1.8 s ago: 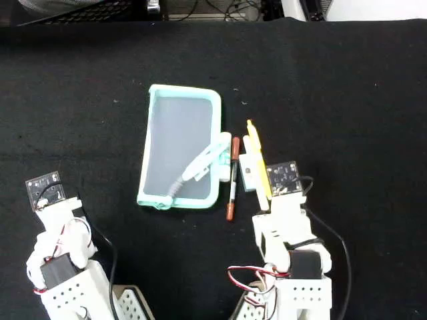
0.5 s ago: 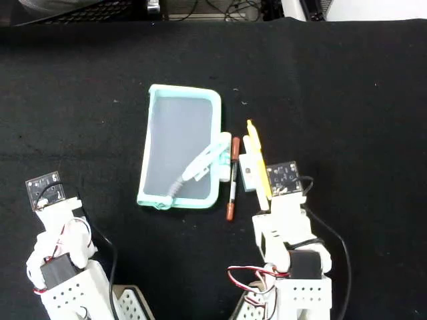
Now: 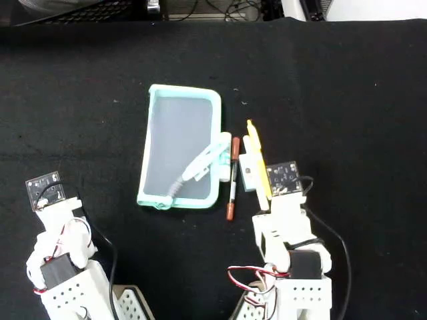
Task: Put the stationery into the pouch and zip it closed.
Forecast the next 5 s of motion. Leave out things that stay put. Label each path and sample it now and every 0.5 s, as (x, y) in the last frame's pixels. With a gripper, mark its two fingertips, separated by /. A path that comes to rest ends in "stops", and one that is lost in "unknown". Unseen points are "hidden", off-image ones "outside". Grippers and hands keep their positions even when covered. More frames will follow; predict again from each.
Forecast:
left gripper: (61, 215)/(67, 213) (61, 215)/(67, 213) (65, 213)/(71, 211) (92, 209)/(98, 209) (98, 207)/(104, 207) (83, 208)/(88, 207) stops
right gripper: (268, 200)/(274, 199) (268, 200)/(274, 199) (268, 200)/(274, 199) (234, 205)/(242, 199) (205, 199)/(218, 183) (184, 187)/(200, 163) (169, 185)/(186, 163) (170, 182)/(185, 166) (183, 204)/(189, 196) (187, 227)/(190, 221) (181, 214)/(184, 208)

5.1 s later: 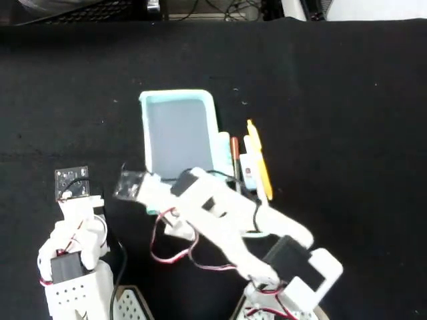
mint mesh zipper pouch: (182, 151) (187, 142) (188, 135) (188, 129) (189, 126) stops
left gripper: (82, 208)/(87, 207) (93, 188)/(103, 187) (108, 181)/(128, 181) (125, 178)/(149, 178) (132, 175)/(154, 176) (134, 176)/(156, 178) (142, 172)/(161, 179) (141, 169)/(161, 176) (140, 167)/(161, 173) (143, 167)/(159, 173) (147, 168)/(158, 173)
right gripper: (179, 209)/(182, 203) (173, 196)/(176, 191) (168, 186)/(172, 181) (167, 183)/(170, 178) (167, 183)/(171, 178) (167, 180)/(170, 175) (167, 178)/(170, 173) (167, 179)/(171, 174) (168, 179)/(171, 175) (168, 182)/(175, 171) (168, 185)/(180, 167)

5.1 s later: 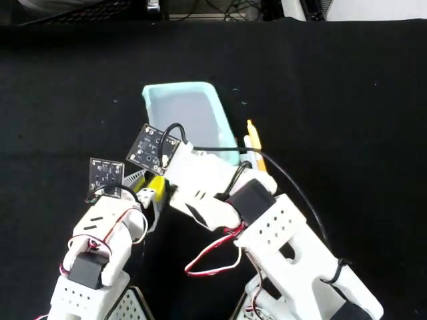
mint mesh zipper pouch: (192, 128) (193, 143) (152, 163) (151, 156) stops
left gripper: (148, 169)/(157, 173) (133, 157)/(138, 160) (91, 156)/(97, 156) (97, 141)/(103, 140) (100, 140)/(105, 139) (102, 140)/(107, 139) (101, 143)/(107, 142) stops
right gripper: (168, 185)/(181, 167) (184, 183)/(214, 148) (199, 163)/(218, 143) (199, 153)/(219, 135) (200, 154)/(219, 135) (201, 154)/(220, 135) (209, 151)/(229, 133) (224, 151)/(246, 135) (264, 145)/(286, 134) (260, 137)/(281, 130) (250, 131)/(264, 127)

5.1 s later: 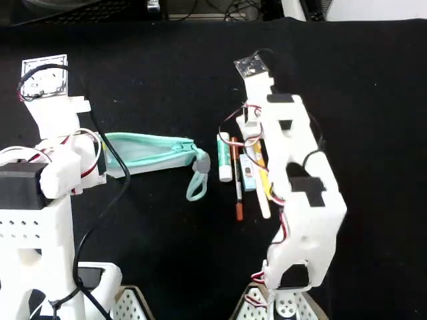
yellow pen: (260, 159) (271, 135) (277, 124) (244, 129) (171, 129) (145, 142) (150, 150) (140, 154) (130, 159) stops
green and white glue stick: (224, 157) (224, 157) (224, 157) (224, 157) (224, 157) (224, 157) hidden hidden (224, 157) (223, 157) (220, 167)
right gripper: (249, 130)/(261, 127) (263, 115)/(273, 112) (267, 100)/(276, 97) (225, 100)/(239, 91) (151, 118)/(165, 102) (125, 130)/(139, 111) (153, 140)/(178, 105) (185, 141)/(210, 119) (218, 142)/(242, 133) (219, 140)/(238, 134) (216, 143)/(234, 137)

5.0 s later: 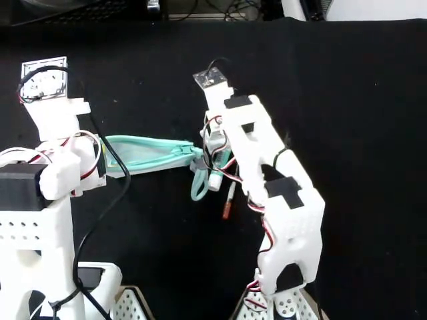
green and white glue stick: (220, 167) (222, 169) (222, 167) (228, 156) (215, 130) (149, 142) (143, 140) (146, 142) (141, 153) stops
right gripper: (216, 143)/(234, 137) (216, 162)/(234, 154) (212, 156)/(226, 151) (215, 145)/(231, 138) (197, 128)/(219, 114) (130, 142)/(149, 122) (123, 140)/(143, 120) (160, 126)/(180, 108) (225, 111)/(244, 99) (231, 142)/(250, 135) (227, 146)/(240, 141)

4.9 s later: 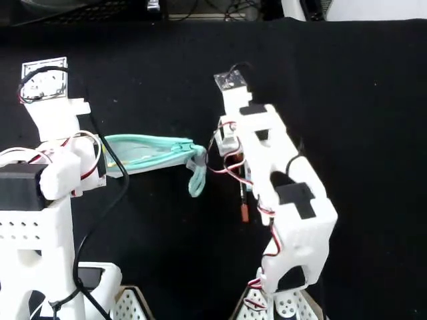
red-brown capped marker: (241, 180) (227, 166) (212, 151) (201, 140) hidden hidden hidden hidden hidden hidden hidden
eraser in light blue sleeve: (252, 172) (252, 172) (252, 172) (252, 172) hidden hidden hidden (252, 172) (249, 169) (240, 159) (229, 142)
right gripper: (230, 147)/(243, 142) (214, 145)/(227, 135) (197, 144)/(211, 128) (186, 142)/(201, 122) (200, 133)/(214, 118) (214, 125)/(227, 114) (227, 134)/(241, 126) (238, 170)/(258, 163) (238, 163)/(252, 158) (229, 153)/(244, 147) (211, 139)/(232, 127)

